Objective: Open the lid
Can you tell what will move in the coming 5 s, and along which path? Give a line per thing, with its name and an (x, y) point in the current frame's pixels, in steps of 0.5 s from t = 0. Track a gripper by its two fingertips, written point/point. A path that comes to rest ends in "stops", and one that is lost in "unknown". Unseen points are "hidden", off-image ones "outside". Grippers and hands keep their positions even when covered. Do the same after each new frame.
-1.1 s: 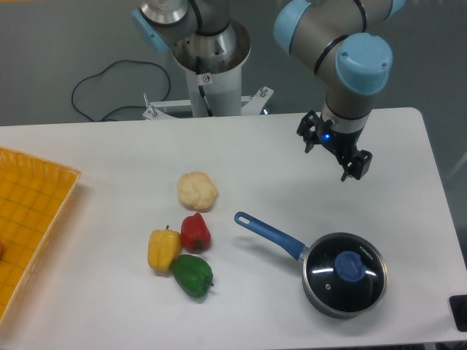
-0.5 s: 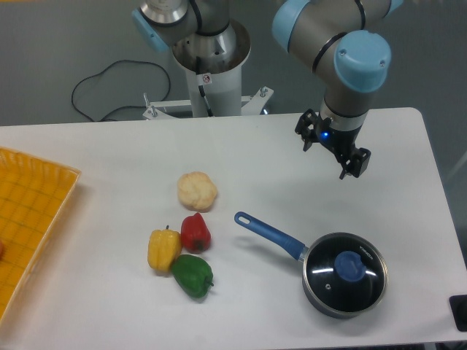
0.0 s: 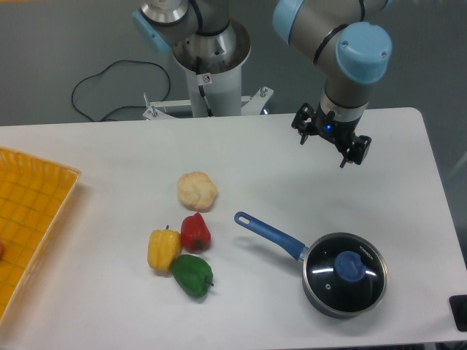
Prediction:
gripper: (342, 162)/(305, 141) (344, 157)/(303, 144) (349, 179)/(304, 173) (363, 203)/(315, 198) (365, 219)/(319, 209) (367, 244)/(326, 220) (373, 262)/(336, 231) (380, 282)/(348, 246) (373, 281)/(345, 244) (367, 283)/(341, 245) (364, 286)/(339, 248)

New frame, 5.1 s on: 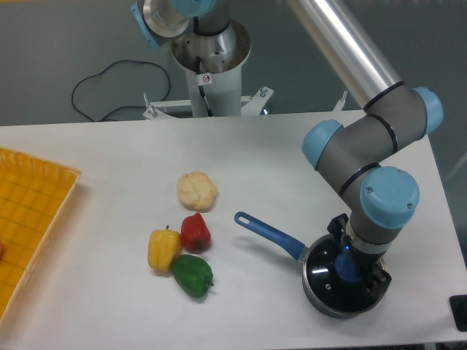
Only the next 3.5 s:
glass pot lid with blue knob: (345, 273) (345, 273) (345, 273) (345, 273) (345, 273) (346, 271) (345, 263) (343, 254)
gripper: (364, 286)/(339, 248) (363, 286)/(337, 248) (361, 286)/(336, 249) (359, 285)/(336, 250) (358, 284)/(337, 252) (356, 281)/(338, 254) (357, 277)/(340, 253) (354, 259)/(337, 236)

